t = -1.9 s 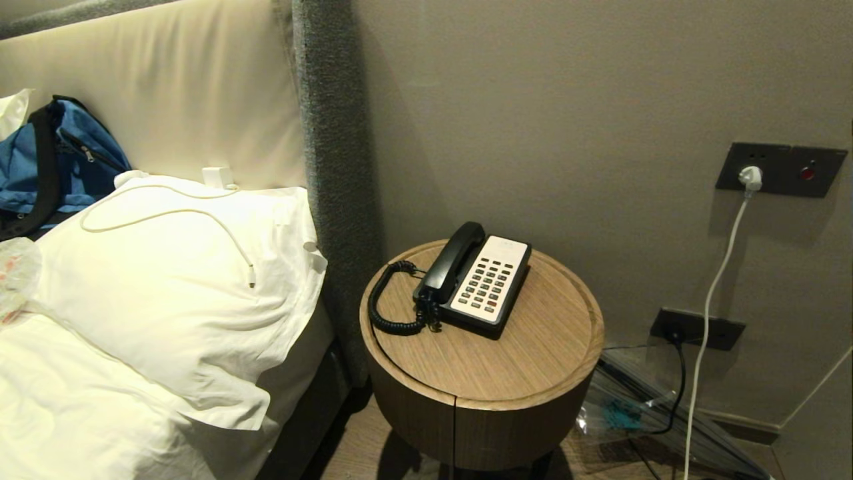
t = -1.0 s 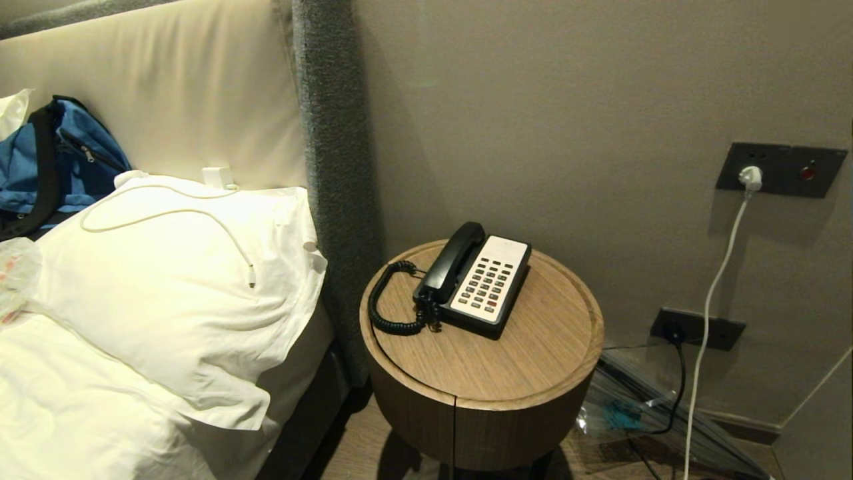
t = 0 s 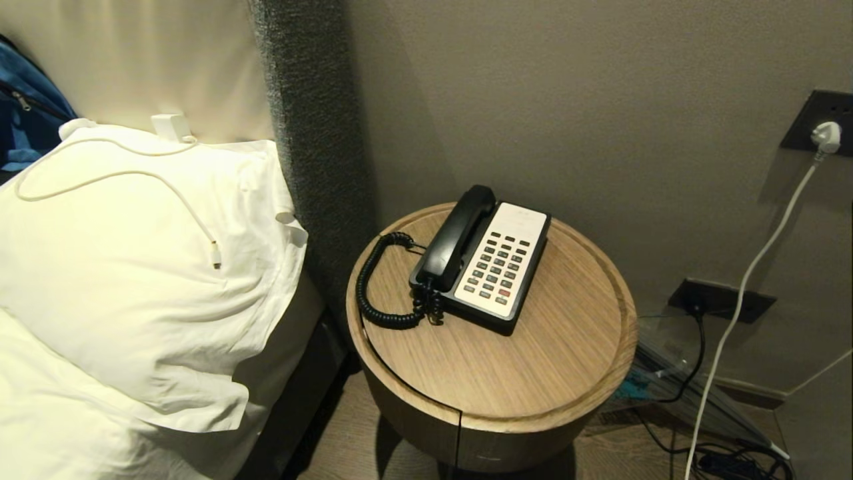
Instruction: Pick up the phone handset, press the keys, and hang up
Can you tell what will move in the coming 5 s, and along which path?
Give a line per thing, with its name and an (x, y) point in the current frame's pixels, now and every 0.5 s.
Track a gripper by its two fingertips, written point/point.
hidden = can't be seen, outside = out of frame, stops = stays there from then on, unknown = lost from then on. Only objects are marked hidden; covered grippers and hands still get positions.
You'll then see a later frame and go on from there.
black phone handset: (454, 239) (458, 226) (460, 222) stops
telephone base with white keypad: (484, 265) (489, 256) (492, 254) stops
robot's left gripper: outside outside outside outside outside outside outside outside (231, 121)/(234, 121) (351, 160)/(355, 160) (396, 176)/(431, 183)

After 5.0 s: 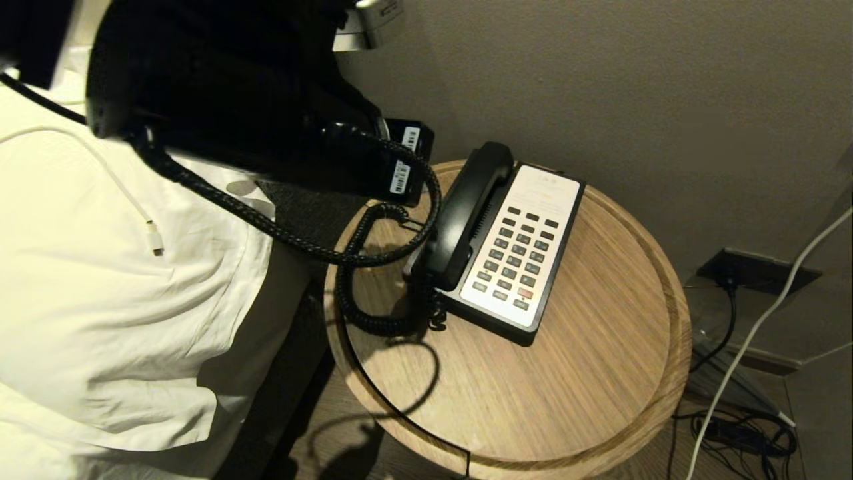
black phone handset: (462, 216) (462, 216) (462, 216) (462, 216) (462, 216) (462, 216) (461, 214) (457, 210) (450, 206) (432, 199) (375, 179)
robot's left gripper: (396, 176)/(431, 183) (409, 193)/(477, 215) (424, 201)/(501, 235) (407, 198)/(484, 235) (408, 197)/(483, 233) (411, 199)/(485, 234) (423, 204)/(478, 230) (435, 207)/(464, 220) (432, 197)/(462, 210) (421, 180)/(455, 194) (360, 171)/(398, 182)

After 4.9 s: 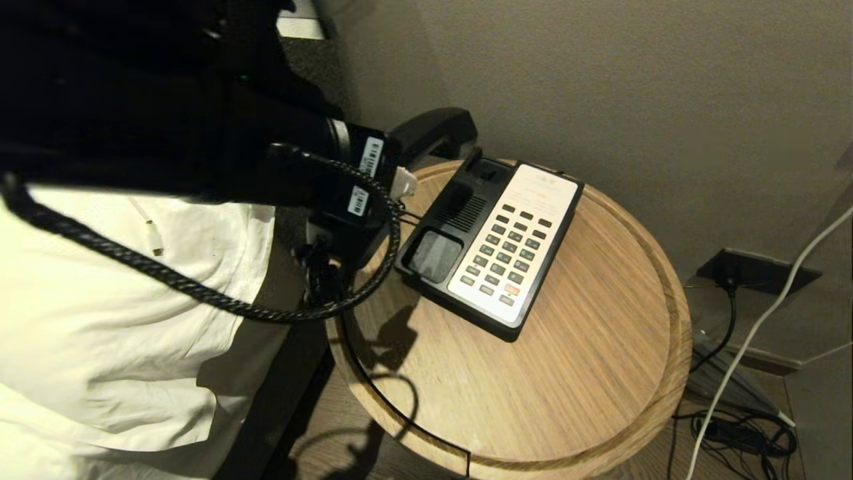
black phone handset: (391, 185) (272, 139) (154, 92) (104, 77) (104, 86) (101, 82) (97, 80) (95, 76) (99, 77) (105, 87) (107, 96)
robot's left gripper: (372, 170)/(410, 182) (274, 158)/(311, 146) (145, 148)/(149, 104) (97, 106)/(75, 36) (101, 108)/(80, 39) (98, 108)/(77, 40) (85, 95)/(57, 20) (81, 97)/(52, 23) (93, 99)/(69, 27) (98, 112)/(77, 46) (102, 128)/(84, 69)
robot's right gripper: outside outside outside outside outside outside outside outside (622, 180)/(623, 180) (555, 188)/(556, 189) (548, 224)/(549, 224)

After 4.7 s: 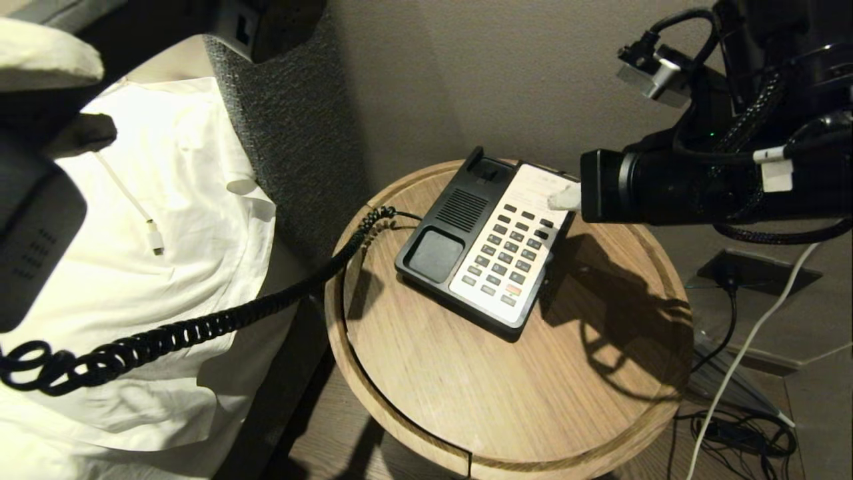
black phone handset: (107, 91) (108, 98) (108, 105) (109, 112) (108, 117) (104, 126) (102, 132) (101, 144) (97, 145) (93, 145) (91, 154)
robot's left gripper: (99, 116)/(79, 53) (104, 133)/(87, 76) (103, 141)/(87, 88) (94, 145)/(75, 91) (93, 149)/(73, 98) (89, 159)/(69, 112) (82, 165)/(61, 119) (81, 178)/(60, 136) (78, 178)/(55, 136) (72, 185)/(49, 146) (70, 188)/(44, 149)
robot's right gripper: (551, 201)/(553, 201) (544, 232)/(546, 232) (534, 234)/(535, 234) (529, 237)/(531, 237) (533, 239)/(535, 239) (536, 238)/(538, 238) (530, 249)/(532, 249) (524, 248)/(526, 247) (526, 251)/(528, 251) (529, 250)/(531, 249) (530, 259)/(532, 258)

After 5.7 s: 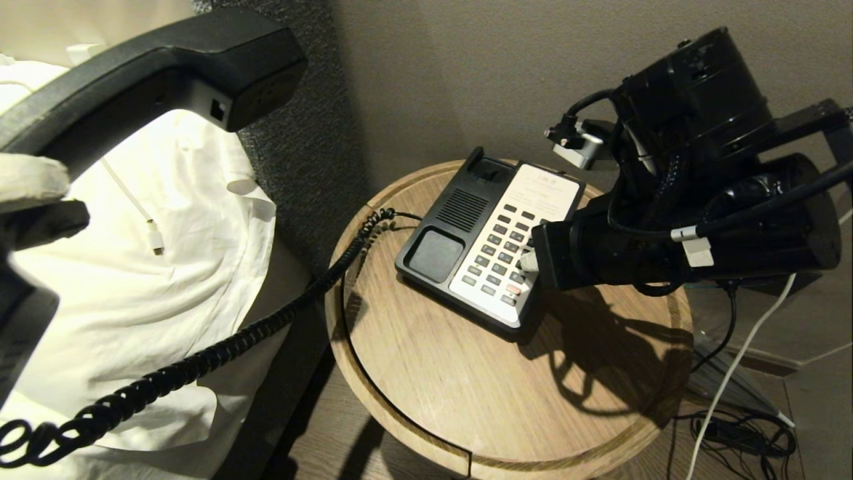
black phone handset: (96, 168) (97, 168) (97, 168) (96, 176) (95, 189) (94, 203) (91, 210) (108, 208) (222, 222) (313, 209) (402, 191)
robot's left gripper: (73, 204)/(50, 171) (73, 206)/(51, 174) (71, 200)/(46, 166) (80, 209)/(59, 178) (79, 233)/(60, 210) (70, 240)/(48, 217) (68, 247)/(45, 228) (86, 242)/(70, 222) (211, 214)/(237, 205) (310, 202)/(349, 207) (389, 173)/(428, 179)
robot's right gripper: (525, 262)/(527, 262) (526, 261)/(527, 261) (526, 276)/(528, 275) (530, 299)/(531, 298) (518, 300)/(519, 299) (504, 291)/(506, 291) (505, 294)/(507, 294) (531, 269)/(533, 268) (644, 244)/(646, 244) (847, 259)/(848, 259) outside

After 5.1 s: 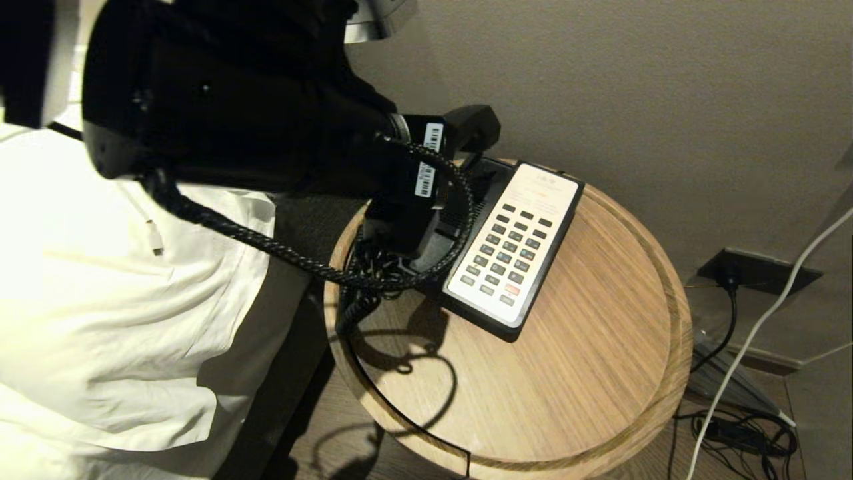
black phone handset: (425, 187) (435, 192) (444, 198) (453, 198) (459, 201) (462, 208) (463, 211) (462, 211) (460, 211) (460, 204) (465, 191)
robot's left gripper: (410, 167)/(449, 173) (440, 173)/(476, 180) (432, 182)/(467, 191) (439, 173)/(473, 181) (447, 174)/(480, 182) (450, 185)/(483, 194) (450, 201)/(483, 212) (448, 204)/(481, 214) (448, 198)/(481, 209) (442, 199)/(475, 211) (451, 171)/(483, 182)

